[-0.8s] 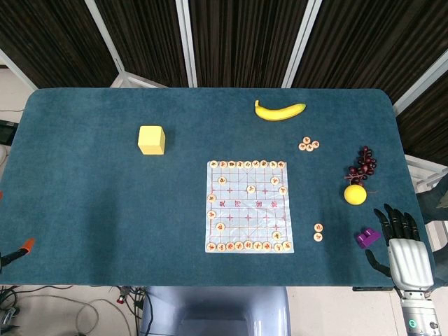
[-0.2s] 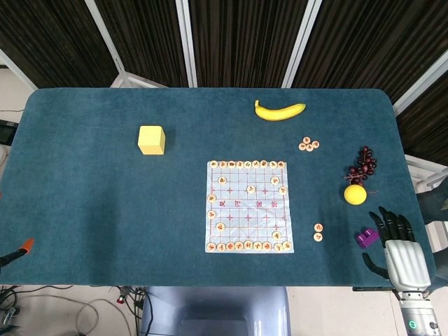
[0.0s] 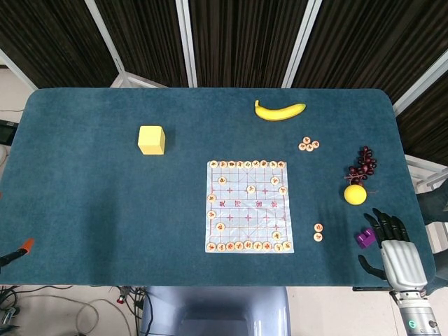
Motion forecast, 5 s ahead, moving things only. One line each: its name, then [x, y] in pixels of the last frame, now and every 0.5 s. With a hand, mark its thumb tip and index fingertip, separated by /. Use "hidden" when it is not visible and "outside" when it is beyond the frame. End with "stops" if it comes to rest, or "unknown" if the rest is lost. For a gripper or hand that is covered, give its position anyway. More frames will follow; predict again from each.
right robot hand with black fingers: [360, 256]/[365, 214] [349, 251]/[351, 211] [311, 241]/[307, 207] [299, 250]/[293, 223] [293, 255]/[287, 233] [293, 256]/[287, 236] [293, 255]/[288, 237] [291, 254]/[287, 239] [290, 253]/[287, 240] stops

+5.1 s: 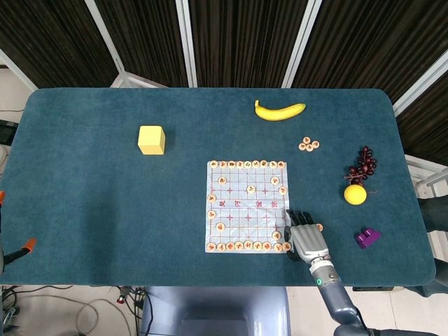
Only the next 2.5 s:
round wooden Chinese chess piece: [286, 246] [286, 244] [286, 239] stops
right robot hand with black fingers: [288, 252]/[286, 240] [288, 249]/[286, 237] [287, 245]/[286, 233] [288, 243]/[287, 231] [288, 243]/[285, 228] [293, 239]/[287, 217]

